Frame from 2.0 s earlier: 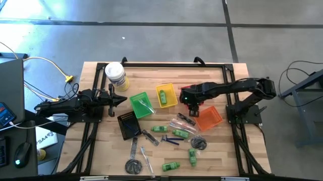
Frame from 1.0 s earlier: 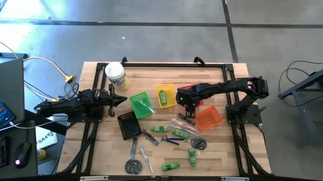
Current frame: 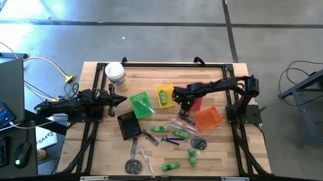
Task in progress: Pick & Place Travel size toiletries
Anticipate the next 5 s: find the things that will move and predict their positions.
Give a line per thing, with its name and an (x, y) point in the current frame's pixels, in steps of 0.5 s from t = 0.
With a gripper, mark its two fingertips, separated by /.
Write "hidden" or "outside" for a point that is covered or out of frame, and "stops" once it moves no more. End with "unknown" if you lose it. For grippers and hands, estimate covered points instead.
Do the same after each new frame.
robot's right gripper: (182, 109)/(183, 108) (180, 106)/(180, 105) (177, 112)/(179, 108) (178, 105)/(179, 99) (195, 94)/(195, 89) (198, 101)/(198, 101) (199, 106)/(199, 106) (204, 102)/(204, 102) (204, 108)/(204, 108) (204, 111)/(204, 111) (204, 112)/(204, 112)

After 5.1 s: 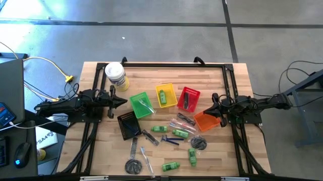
robot's left gripper: (128, 101)/(128, 101) (127, 101)/(127, 101) (127, 103)/(127, 103) (128, 108)/(128, 108) (133, 116)/(133, 116) (141, 138)/(141, 138) (142, 157)/(138, 162) (142, 160)/(139, 166) (140, 156)/(137, 162) (140, 157)/(137, 163) (138, 160)/(137, 161)

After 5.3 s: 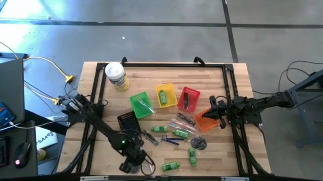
bagged black hair ties: (133, 166) (137, 145) (140, 126) (144, 113) (147, 99) (141, 102) (134, 104) (134, 105) (138, 102) (152, 97) (167, 94)
robot's left gripper: (137, 161)/(137, 161) (142, 150)/(142, 150) (138, 106)/(138, 106) (143, 96)/(143, 96) (144, 93)/(144, 93) (141, 97)/(141, 97) (131, 98)/(131, 98) (130, 99)/(130, 99) (133, 97)/(133, 97) (150, 90)/(150, 90) (164, 87)/(164, 87)
robot's right gripper: (202, 116)/(202, 116) (202, 116)/(202, 116) (202, 116)/(202, 116) (202, 113)/(202, 113) (200, 109)/(200, 108) (198, 112)/(198, 107) (199, 112)/(198, 107) (199, 112)/(198, 107) (199, 113)/(197, 108) (198, 108)/(198, 101) (194, 100)/(197, 90)

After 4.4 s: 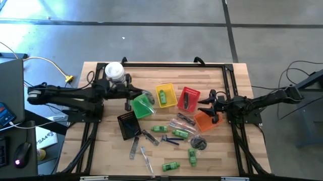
bagged black hair ties: (149, 98) (165, 95) (176, 91) (181, 90) (183, 89) (183, 91) (187, 93) (194, 100) (203, 103) (213, 104) (209, 105)
robot's left gripper: (146, 91)/(146, 91) (162, 88)/(162, 88) (173, 84)/(173, 84) (178, 81)/(178, 81) (178, 83)/(178, 83) (177, 88)/(177, 88) (153, 95)/(152, 99) (135, 102)/(135, 102) (136, 107)/(135, 107) stops
robot's right gripper: (198, 108)/(198, 102) (196, 103)/(197, 92) (188, 98)/(191, 87) (183, 96)/(187, 85) (182, 91)/(184, 86) (182, 91)/(182, 90) (188, 93)/(188, 92) (198, 102)/(198, 101) (212, 102)/(212, 101) (214, 104)/(214, 103) (210, 106)/(210, 105)

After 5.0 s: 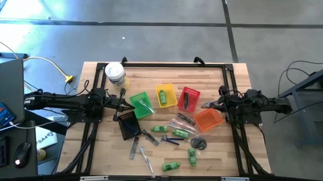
bagged black hair ties: (209, 105) (206, 107) (206, 107) (208, 103) (208, 107) (208, 112) (208, 116) hidden hidden hidden hidden
robot's right gripper: (210, 106)/(210, 105) (207, 108)/(207, 107) (207, 108)/(206, 107) (209, 103)/(208, 102) (208, 108)/(208, 107) (210, 115)/(210, 114) (212, 118)/(211, 118) (211, 119)/(211, 118) (207, 119)/(207, 116) (207, 123)/(207, 120) (206, 118)/(206, 117)

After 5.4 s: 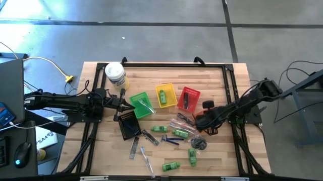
robot's right gripper: (207, 118)/(206, 116) (209, 126)/(208, 120) (215, 125)/(213, 118) (208, 124)/(208, 122) (207, 126)/(207, 126) (207, 126)/(207, 126) (200, 118)/(200, 118) (185, 119)/(185, 119) (205, 114)/(205, 114) stops

